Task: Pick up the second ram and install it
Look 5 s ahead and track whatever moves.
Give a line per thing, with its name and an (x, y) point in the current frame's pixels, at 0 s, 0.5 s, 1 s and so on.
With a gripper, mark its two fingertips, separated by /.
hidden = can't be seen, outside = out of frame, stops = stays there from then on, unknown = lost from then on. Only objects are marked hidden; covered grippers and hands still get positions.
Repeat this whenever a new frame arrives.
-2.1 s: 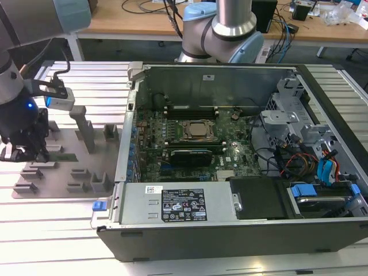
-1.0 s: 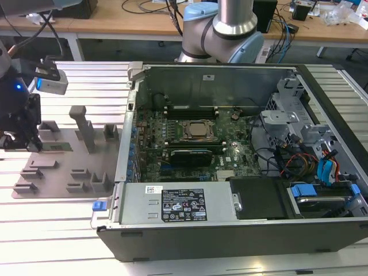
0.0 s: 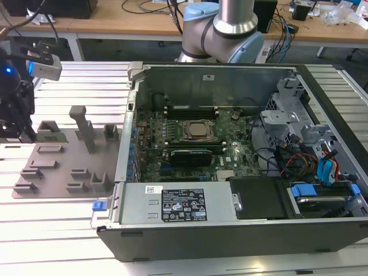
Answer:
green RAM stick: (32, 137) (28, 131) (24, 126) (20, 120) (14, 112) (9, 105) (3, 97) (2, 91) (3, 87) (3, 83) (10, 79)
gripper: (21, 142)/(20, 144) (17, 136)/(16, 138) (13, 130)/(12, 131) (10, 123)/(9, 125) (5, 115)/(4, 116) outside outside outside outside outside (9, 81)/(8, 83)

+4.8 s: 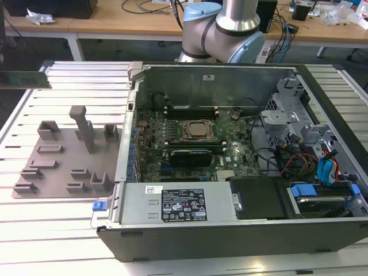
green RAM stick: (4, 80) (20, 77) (33, 75) (45, 72) (54, 71) (64, 69) (74, 68) (85, 68) (98, 71) (113, 73) (135, 75)
gripper: (2, 82)/(1, 83) (17, 80)/(16, 81) (29, 78)/(28, 79) (42, 75)/(41, 76) (53, 73)/(53, 74) (65, 71)/(64, 72) (74, 70)/(73, 71) (79, 72)/(79, 73) (93, 74)/(93, 75) (113, 77)/(113, 78) (134, 79)/(134, 81)

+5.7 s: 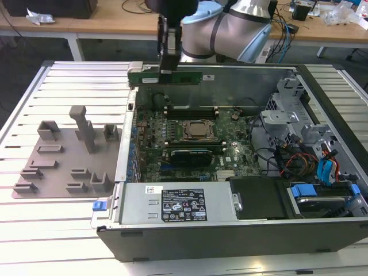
green RAM stick: (166, 78) (177, 79) (201, 86) (209, 92) (210, 94) (212, 96) (214, 97) (215, 100) (213, 104) (212, 107) (211, 109)
gripper: (161, 82)/(161, 83) (177, 84)/(178, 85) (200, 91)/(200, 92) (206, 97)/(207, 98) (207, 98)/(207, 99) (213, 99)/(213, 100) (213, 100)/(213, 101) (212, 106)/(212, 107) (210, 111)/(210, 113) (208, 114)/(208, 115) (208, 114)/(208, 115)

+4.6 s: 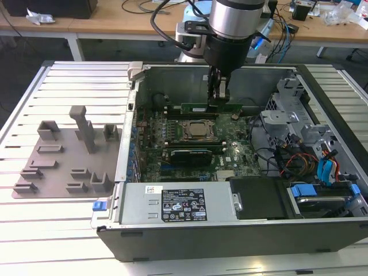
green RAM stick: (212, 108) (211, 109) (211, 109) (211, 110) (211, 113) (210, 115) (210, 117) (209, 121) (208, 124) (208, 127) (207, 130)
gripper: (208, 114)/(208, 115) (208, 114)/(208, 115) (208, 114)/(208, 115) (208, 115)/(208, 116) (207, 119)/(207, 120) (207, 121)/(207, 123) (206, 124)/(207, 125) (206, 127)/(206, 128) (205, 131)/(205, 132) (205, 134)/(205, 135) (204, 136)/(204, 137)

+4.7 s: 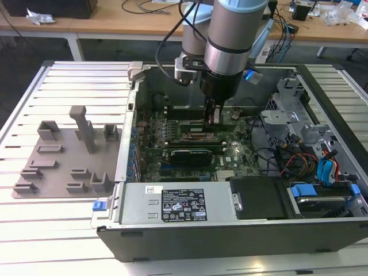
green RAM stick: (208, 129) (206, 130) (202, 132) (200, 136) (197, 139) stops
gripper: (204, 135)/(205, 136) (204, 137)/(204, 138) (198, 138)/(198, 139) (196, 143)/(196, 144) (193, 146)/(193, 147) (193, 146)/(193, 147) (193, 147)/(193, 148) (192, 148)/(193, 149) stops

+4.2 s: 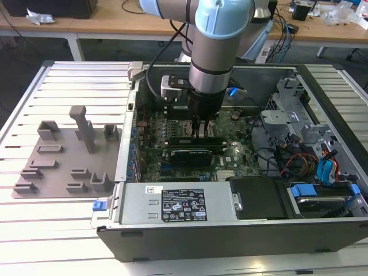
gripper: (192, 148)/(192, 149) (192, 149)/(192, 151) (192, 148)/(192, 152) (193, 138)/(193, 140) (194, 131)/(194, 131) (194, 131)/(194, 131) (198, 132)/(198, 132) (210, 136)/(210, 136) (216, 141)/(216, 142) (215, 144)/(215, 144) (213, 142)/(213, 142)

